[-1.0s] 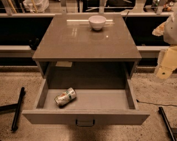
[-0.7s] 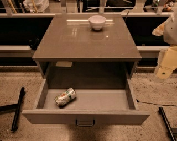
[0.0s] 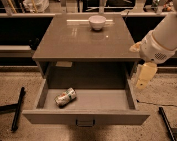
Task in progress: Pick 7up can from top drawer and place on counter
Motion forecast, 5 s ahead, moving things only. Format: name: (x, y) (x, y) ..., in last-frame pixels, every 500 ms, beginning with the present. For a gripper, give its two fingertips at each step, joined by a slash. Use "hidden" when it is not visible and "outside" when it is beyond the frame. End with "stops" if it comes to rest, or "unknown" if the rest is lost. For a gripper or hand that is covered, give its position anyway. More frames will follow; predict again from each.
7up can: (66, 97) (66, 97) (66, 97) (66, 97) (66, 97) (66, 97) (66, 97) (66, 97) (66, 97) (67, 96) (76, 88)
robot gripper with yellow fingers: (139, 90)/(131, 50) (127, 91)/(120, 54) (115, 93)/(107, 59) (102, 96)/(94, 63) (90, 98)/(80, 67) (83, 100)/(73, 71) (78, 102)/(69, 75) (74, 105)/(66, 79) (70, 105)/(64, 90) (69, 101)/(66, 90) (79, 94)/(76, 84)

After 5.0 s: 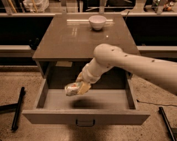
7up can: (76, 88) (88, 81) (94, 75) (99, 66) (102, 57) (105, 47) (108, 37) (107, 37) (105, 37) (104, 38) (103, 38)
robot gripper with yellow fingers: (79, 94)/(76, 84) (91, 87)/(88, 76) (96, 80)/(94, 69) (101, 72)/(99, 60) (104, 63)/(102, 51) (107, 53)/(105, 42) (109, 43)/(108, 33) (108, 42)/(107, 33) (106, 42)/(105, 33) (105, 44)/(106, 29) (108, 46)/(112, 24)

